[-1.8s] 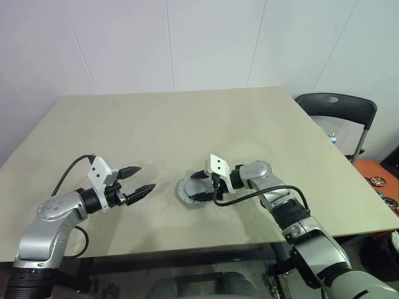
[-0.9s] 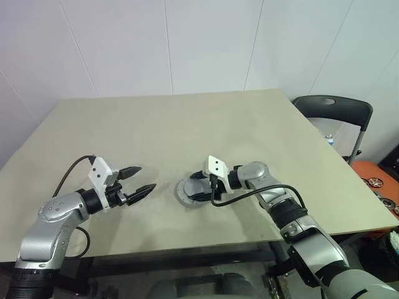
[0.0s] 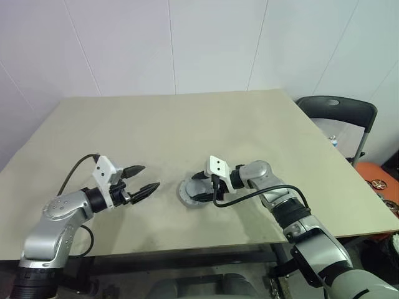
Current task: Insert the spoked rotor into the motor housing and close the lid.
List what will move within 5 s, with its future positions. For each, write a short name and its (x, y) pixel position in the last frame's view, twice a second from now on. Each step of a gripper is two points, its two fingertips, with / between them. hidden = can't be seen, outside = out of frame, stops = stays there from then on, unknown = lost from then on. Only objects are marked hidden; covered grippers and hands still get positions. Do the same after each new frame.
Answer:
left gripper: (146, 167)/(160, 183) (173, 164)/(184, 175) (196, 181)/(198, 183) (193, 181)/(195, 184) (192, 184)/(194, 186) (193, 183)/(195, 185) (192, 181)/(194, 183) (190, 181)/(192, 183) (189, 181)/(191, 184) (187, 182)/(188, 185) (181, 185)/(183, 188)
right gripper: (191, 178)/(190, 198) (190, 178)/(188, 198) (190, 178)/(188, 198) (190, 178)/(188, 198) (191, 179)/(189, 198) (195, 179)/(192, 199) (208, 158)/(205, 173) (221, 196)/(217, 201) (210, 195)/(203, 191) (210, 195)/(203, 191) (204, 195)/(196, 190)

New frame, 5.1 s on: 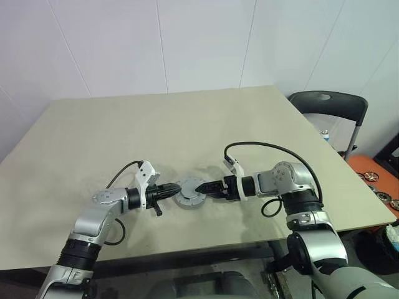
gray motor housing with lid: (190, 192) (188, 193) (186, 193) (186, 192) (184, 191) (183, 189) (181, 184) (174, 167) (175, 162) (178, 160) (177, 154)
left gripper: (180, 186)/(181, 189) (178, 186)/(180, 189) (170, 190)/(172, 193) (171, 188)/(173, 190) (170, 186)/(172, 189) (165, 184)/(167, 186) (147, 174)/(150, 176) (143, 172)/(147, 171) (153, 169)/(158, 165) (165, 158)/(170, 150) (161, 153)/(164, 142)
right gripper: (203, 195)/(195, 190) (199, 195)/(191, 189) (197, 195)/(189, 187) (192, 195)/(185, 188) (185, 196)/(179, 190) (184, 195)/(179, 188) (183, 191)/(178, 181) (175, 175)/(170, 165) (176, 170)/(171, 160) (178, 168)/(173, 158) (177, 162)/(172, 151)

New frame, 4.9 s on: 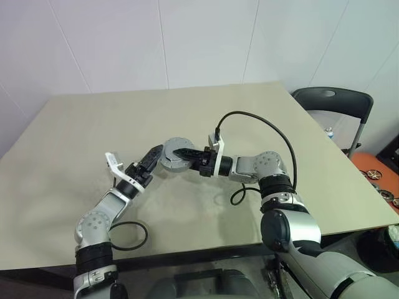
gray motor housing with lid: (178, 154) (173, 151) (173, 151) (172, 151) (172, 151) (171, 152) (140, 147) (87, 156) (81, 170) (69, 180) (67, 181)
left gripper: (160, 154)/(163, 145) (165, 148)/(168, 133) (165, 148)/(168, 133) (165, 154)/(167, 144) (165, 154)/(167, 143) (163, 155)/(166, 145) (135, 151)/(136, 140) (86, 158)/(84, 148) (81, 172)/(80, 162) (59, 186)/(58, 180) (31, 181)/(31, 177)
right gripper: (178, 162)/(173, 151) (173, 160)/(168, 149) (173, 159)/(168, 149) (172, 159)/(166, 148) (172, 159)/(166, 148) (173, 162)/(167, 151) (174, 163)/(169, 154) (171, 164)/(165, 156) (174, 163)/(167, 156) (174, 165)/(167, 158) (171, 168)/(165, 161)

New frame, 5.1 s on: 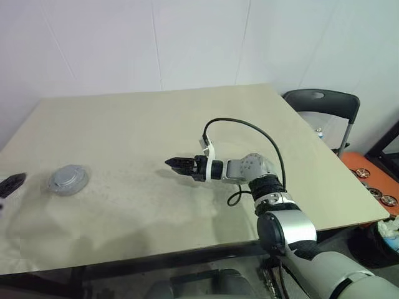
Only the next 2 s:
left gripper: (25, 178)/(26, 173) (103, 159)/(117, 173) (122, 163)/(133, 181) (122, 158)/(134, 176) (118, 158)/(131, 174)
right gripper: (171, 168)/(165, 162) (177, 168)/(174, 176) (178, 164)/(177, 179) stops

